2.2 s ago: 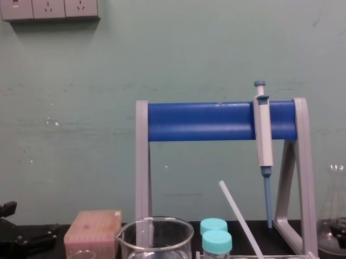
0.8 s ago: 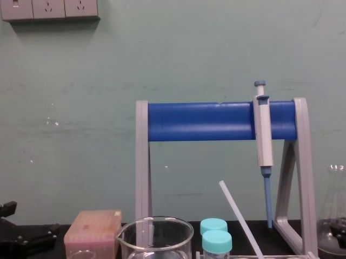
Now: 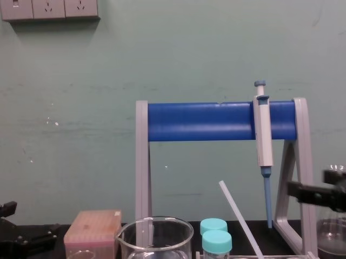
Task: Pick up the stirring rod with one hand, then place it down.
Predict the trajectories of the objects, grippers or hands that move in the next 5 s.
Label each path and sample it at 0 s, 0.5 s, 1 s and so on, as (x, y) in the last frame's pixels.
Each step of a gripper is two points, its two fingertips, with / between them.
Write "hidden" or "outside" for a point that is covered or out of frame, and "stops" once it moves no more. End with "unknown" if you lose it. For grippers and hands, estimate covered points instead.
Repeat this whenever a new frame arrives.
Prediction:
white stirring rod: (257, 249) (257, 249) (257, 249) (257, 249) (257, 249) (258, 249) (258, 246) (258, 233) (268, 186) (293, 132) (307, 125)
right gripper: (290, 189)/(325, 176) (236, 179)/(268, 169) (213, 199)/(243, 188) (205, 207)/(235, 193) (207, 206)/(233, 194) (214, 203)/(228, 196) (221, 196)/(227, 193) (225, 181)/(230, 178) (244, 130)/(249, 127) (275, 73)/(281, 71) (290, 66)/(295, 64)

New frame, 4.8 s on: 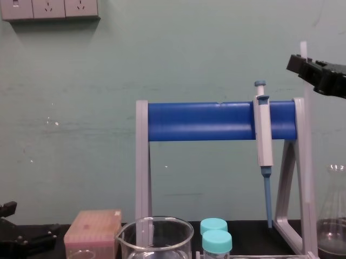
white stirring rod: (306, 122) (308, 130) (309, 135) (308, 138) (307, 140) (305, 144) (295, 151) (286, 158) (273, 188) (263, 196) (262, 225)
right gripper: (290, 63)/(295, 61) (290, 71)/(296, 69) (290, 76)/(295, 74) (289, 80)/(294, 78) (287, 81)/(292, 79) (285, 84)/(291, 82) (275, 90)/(281, 88) (265, 97)/(271, 94) (250, 128)/(256, 126) (241, 137)/(247, 134) (236, 168)/(242, 166)

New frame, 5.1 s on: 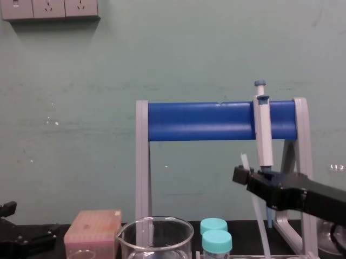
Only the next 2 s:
white stirring rod: (262, 231) (264, 243) (261, 246) (258, 249) (258, 249)
right gripper: (235, 175)/(241, 172) (235, 188)/(240, 185) (231, 188)/(241, 183) (235, 194)/(255, 186) (259, 210)/(285, 197)

